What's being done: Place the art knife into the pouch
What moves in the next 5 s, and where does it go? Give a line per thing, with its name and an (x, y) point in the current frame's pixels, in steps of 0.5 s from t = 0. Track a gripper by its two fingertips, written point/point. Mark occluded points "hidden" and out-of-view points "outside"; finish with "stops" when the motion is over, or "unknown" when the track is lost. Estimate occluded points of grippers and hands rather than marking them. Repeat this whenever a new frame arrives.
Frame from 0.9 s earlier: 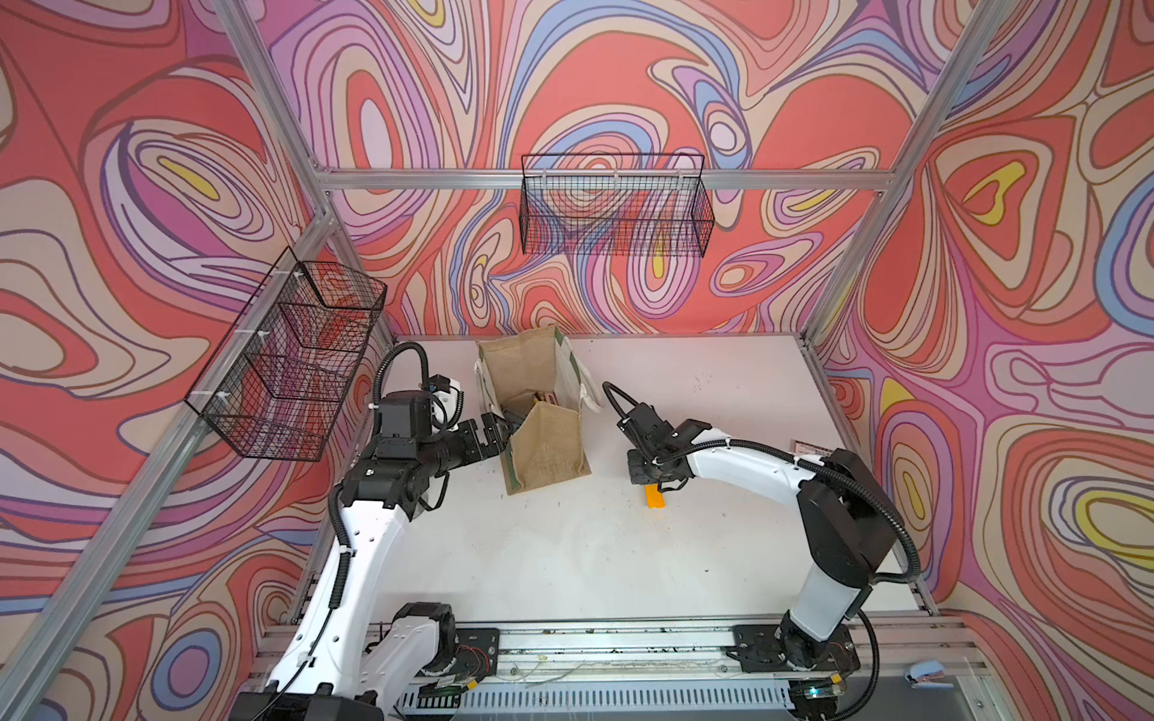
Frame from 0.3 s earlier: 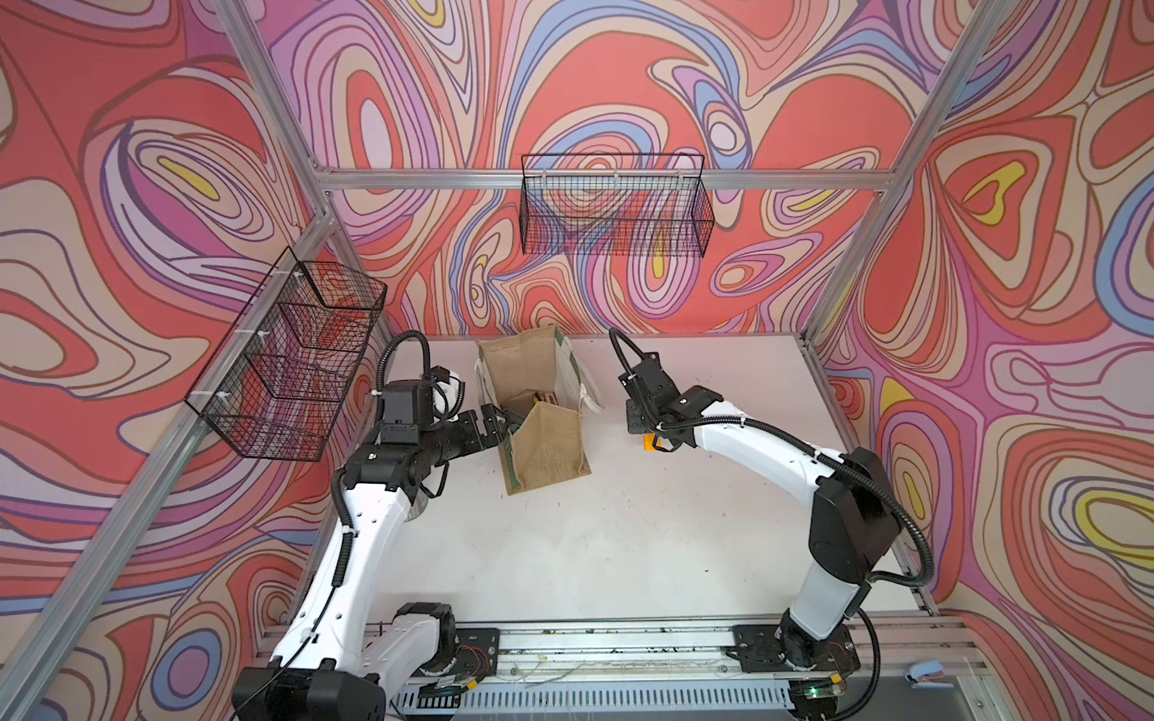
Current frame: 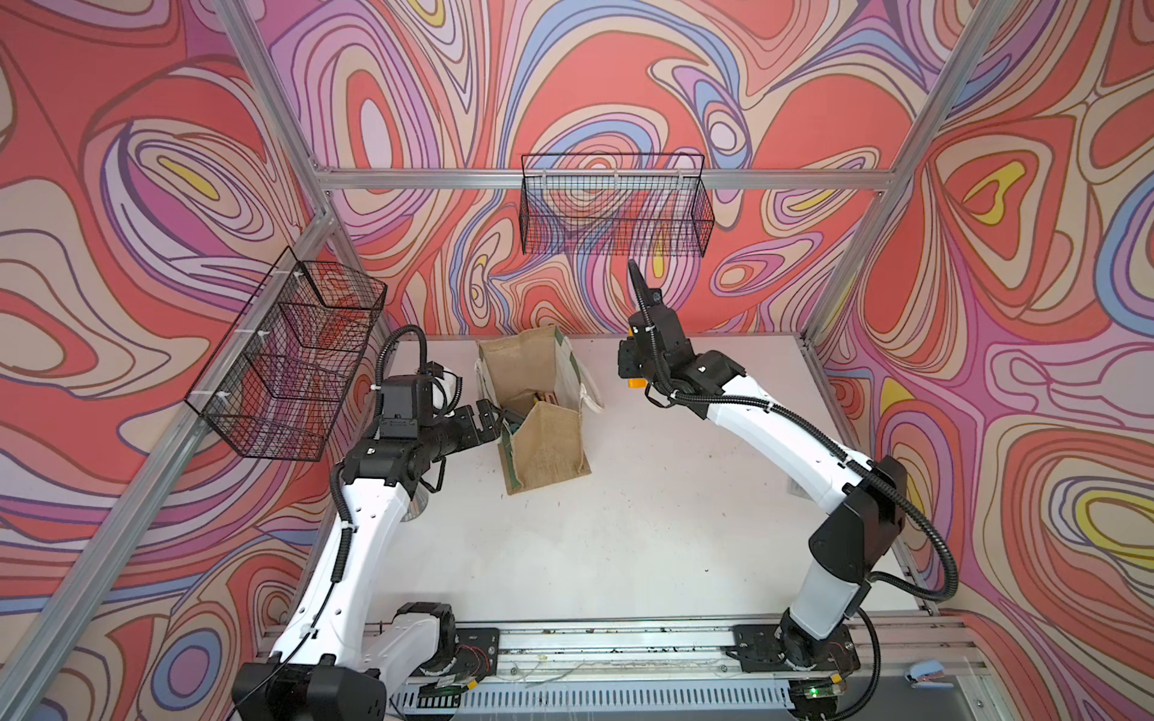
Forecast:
orange art knife: (635, 360) (581, 342) (552, 388) (539, 399) stops
robot's left gripper: (459, 429)/(502, 414) (425, 425)/(472, 406) (417, 432)/(461, 407) (422, 422)/(465, 404) (432, 411)/(475, 400) (433, 430)/(477, 425) (441, 439)/(485, 436) stops
robot's right gripper: (628, 346)/(638, 346) (574, 338)/(583, 337) (528, 355)/(562, 351) (598, 330)/(641, 324) (685, 376)/(731, 377) (731, 406)/(776, 414) (745, 420)/(788, 430) (735, 415)/(776, 421) stops

